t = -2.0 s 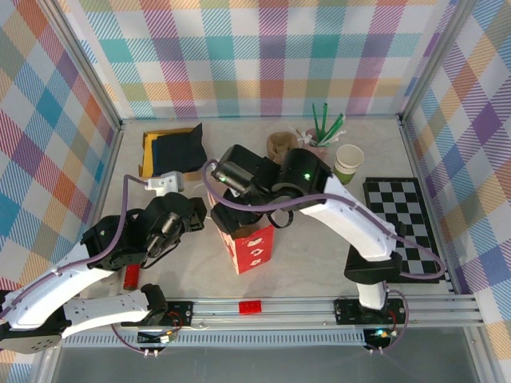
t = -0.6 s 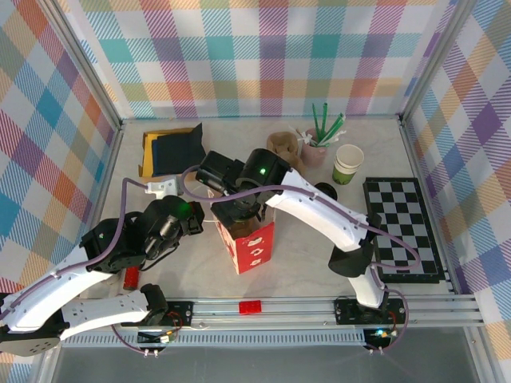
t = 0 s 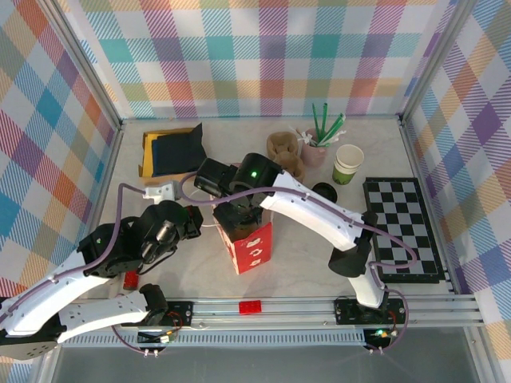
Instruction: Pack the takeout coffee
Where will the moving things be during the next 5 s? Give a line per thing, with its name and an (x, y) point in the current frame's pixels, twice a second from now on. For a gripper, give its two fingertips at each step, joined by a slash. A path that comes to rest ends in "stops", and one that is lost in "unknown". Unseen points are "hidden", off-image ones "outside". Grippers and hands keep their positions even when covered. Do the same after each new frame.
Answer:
coffee cup with black lid: (244, 220) (245, 223) (247, 226) (248, 229) (249, 230) stops
robot's right gripper: (231, 220)/(254, 201) (234, 222)/(258, 206) (239, 226)/(263, 211) (243, 235)/(266, 220) (242, 238)/(265, 224) stops

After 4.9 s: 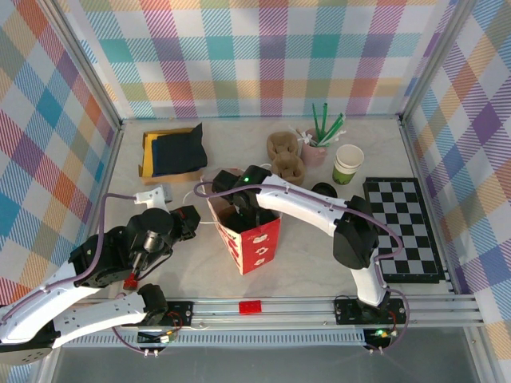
robot's left gripper: (196, 209)/(197, 209) (194, 208)/(195, 208) (192, 208)/(193, 208) (192, 208)/(193, 208) (190, 208)/(191, 208) (189, 208)/(190, 208) (188, 210)/(189, 209) stops

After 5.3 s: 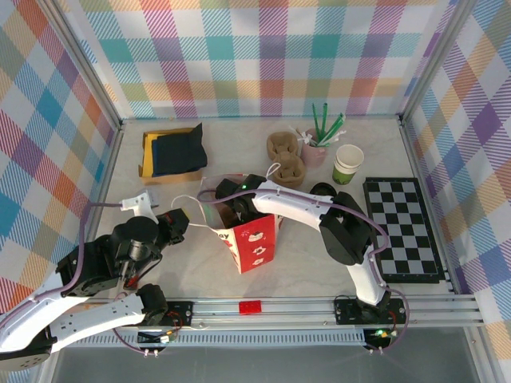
robot's right gripper: (242, 245)/(264, 235) (243, 246)/(265, 236) (243, 246)/(265, 237) (242, 244)/(264, 235) (242, 244)/(264, 235) (239, 244)/(265, 233) (239, 244)/(265, 233) (239, 243)/(266, 232) (241, 241)/(267, 229) (241, 239)/(268, 228) (241, 236)/(268, 225)

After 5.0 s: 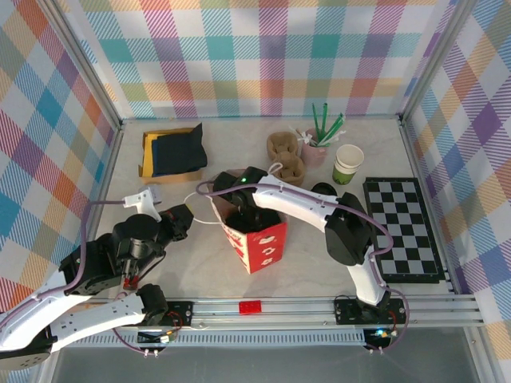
robot's left gripper: (189, 207)/(191, 206) (194, 205)/(196, 204) (192, 205)/(195, 204) (192, 205)/(194, 204) (191, 205)/(194, 204) (189, 206)/(196, 203) (187, 206)/(197, 202) (181, 203)/(196, 198) (178, 202)/(196, 196) (173, 201)/(195, 195) (167, 196)/(189, 190)
robot's right gripper: (241, 237)/(269, 225) (242, 235)/(269, 223) (242, 232)/(270, 221) (242, 232)/(270, 220) (242, 229)/(271, 217) (242, 228)/(271, 214) (240, 222)/(271, 208) (240, 217)/(271, 203) (241, 216)/(272, 201) (242, 214)/(274, 199) (240, 210)/(273, 195)

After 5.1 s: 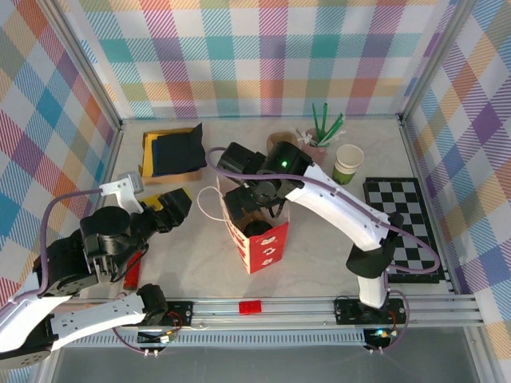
red and white paper bag: (253, 216) (253, 216) (253, 216) (253, 216) (253, 216) (253, 216) (253, 216) (254, 217) (257, 216) (263, 213) (263, 212)
brown pulp cup carrier: (252, 227) (252, 227) (252, 227) (252, 227) (252, 227) (252, 227) (252, 227) (253, 227) (259, 226) stops
robot's left gripper: (165, 195)/(188, 189) (157, 191)/(182, 186) (159, 189)/(187, 184) (161, 188)/(191, 184) (167, 186)/(199, 182) (184, 186)/(218, 183) (199, 187)/(216, 185) (205, 185)/(206, 184) (212, 180)/(213, 180) (215, 171)/(216, 171) (214, 165)/(215, 165)
robot's right gripper: (240, 208)/(273, 194) (243, 206)/(277, 191) (247, 202)/(281, 186) (258, 204)/(292, 186) (269, 197)/(302, 180) (267, 190)/(299, 175) (262, 188)/(277, 180) (270, 184)/(270, 183) (279, 183)/(279, 182) (288, 192)/(288, 192) (285, 192)/(287, 191)

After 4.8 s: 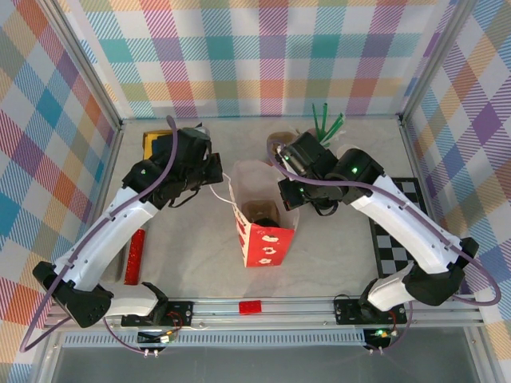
robot's left gripper: (215, 166)/(216, 166) (203, 166)/(223, 163) (187, 163)/(218, 159) (160, 162)/(193, 157) (143, 191)/(177, 185) (151, 213)/(182, 207) (151, 217)/(181, 213) (151, 220)/(180, 216) (147, 223)/(176, 219) stops
robot's right gripper: (287, 192)/(287, 192) (277, 196)/(295, 188) (272, 191)/(304, 179) (279, 182)/(312, 167) (316, 160)/(354, 150) (325, 151)/(361, 146) (319, 150)/(347, 148) (318, 147)/(337, 146) (319, 147)/(333, 146) (324, 147)/(329, 147) (327, 145)/(328, 145)

